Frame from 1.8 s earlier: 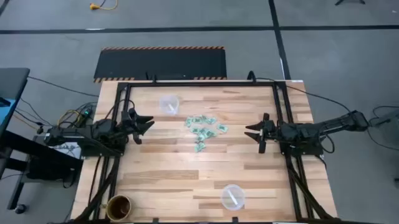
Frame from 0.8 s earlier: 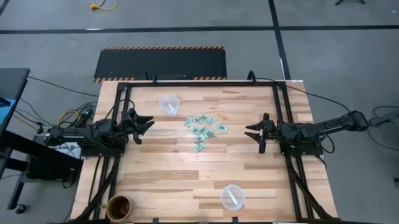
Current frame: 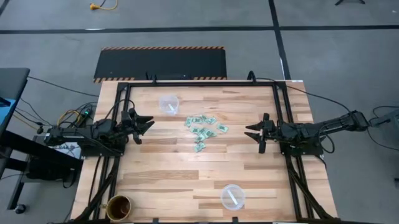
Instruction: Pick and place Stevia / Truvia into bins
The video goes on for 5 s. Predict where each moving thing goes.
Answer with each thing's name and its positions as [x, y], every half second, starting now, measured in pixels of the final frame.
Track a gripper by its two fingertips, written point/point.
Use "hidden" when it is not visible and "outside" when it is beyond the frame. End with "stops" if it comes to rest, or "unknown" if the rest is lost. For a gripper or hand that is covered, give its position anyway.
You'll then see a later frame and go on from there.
robot's right gripper: [244, 133]/[245, 128] [244, 133]/[245, 128] [244, 133]/[245, 128] [244, 133]/[245, 128] [244, 133]/[245, 128] [244, 132]/[245, 127] [249, 114]/[250, 111] [243, 108]/[245, 104] [229, 121]/[230, 116] [225, 128]/[227, 124] [223, 132]/[224, 128]

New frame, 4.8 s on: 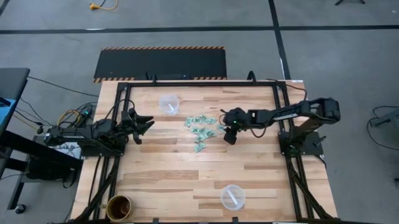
green sweetener packet: [222, 128] [223, 128] [223, 128] [230, 146] [238, 164] [240, 183] [239, 199] [233, 197] [229, 196] stops
robot's right gripper: [223, 130]/[225, 126] [223, 133]/[224, 129] [225, 130]/[225, 130] [227, 133]/[227, 133] [237, 160]/[237, 160] [247, 192]/[247, 192] [242, 203]/[242, 202] [241, 203]/[239, 200] [231, 193]/[228, 188] [198, 156]/[197, 151] [192, 146]/[193, 142]

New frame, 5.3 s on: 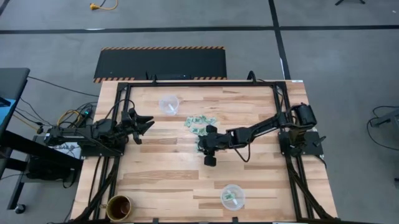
green sweetener packet: [199, 147] [199, 147] [200, 147] [200, 147] [200, 152] [203, 157] [225, 186] [235, 202] [231, 196] stops
robot's right gripper: [198, 150]/[198, 145] [200, 150]/[200, 146] [200, 151]/[200, 147] [200, 150]/[201, 147] [202, 153]/[202, 153] [200, 152]/[200, 152] [233, 189]/[233, 189] [240, 204]/[240, 204] [238, 203]/[237, 200] [229, 184]/[228, 179] [210, 139]/[211, 135]

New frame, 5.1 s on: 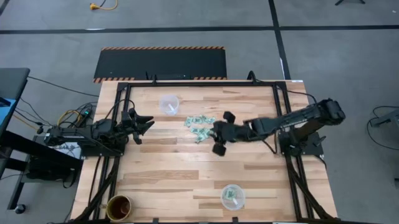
robot's right gripper: [209, 134]/[210, 131] [205, 130]/[207, 126] [205, 136]/[209, 130] [208, 136]/[212, 130] [210, 134]/[212, 132] [210, 134]/[210, 134] [214, 128]/[214, 128] [213, 132]/[213, 132] [212, 134]/[214, 131] [218, 140]/[221, 134] [222, 145]/[224, 141]

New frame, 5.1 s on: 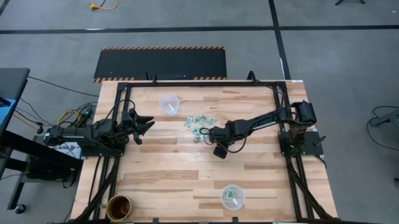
green sweetener packet: [209, 133] [220, 152] [231, 172] [241, 192] [235, 196] [233, 197] stops
robot's right gripper: [222, 145]/[223, 142] [220, 139]/[220, 139] [229, 163]/[229, 163] [240, 192]/[240, 192] [235, 198]/[235, 197] [233, 197]/[232, 189] [227, 188]/[226, 179] [210, 157]/[212, 151] [204, 142]/[205, 138] [204, 145]/[206, 141] [207, 138]/[209, 135]

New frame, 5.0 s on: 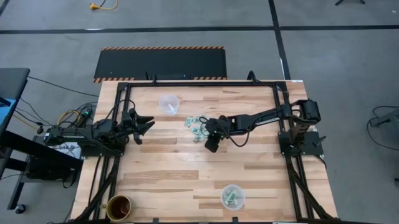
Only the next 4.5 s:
green sweetener packet: [209, 135] [209, 135] [209, 135] [209, 135] [212, 138] [218, 144] [224, 151] [233, 169] [237, 192] [233, 198]
robot's right gripper: [207, 138]/[209, 135] [209, 136]/[211, 132] [210, 136]/[212, 132] [210, 136]/[211, 131] [211, 140]/[212, 136] [214, 139]/[214, 139] [222, 138]/[222, 138] [235, 171]/[235, 171] [239, 191]/[239, 191] [238, 199]/[238, 199]

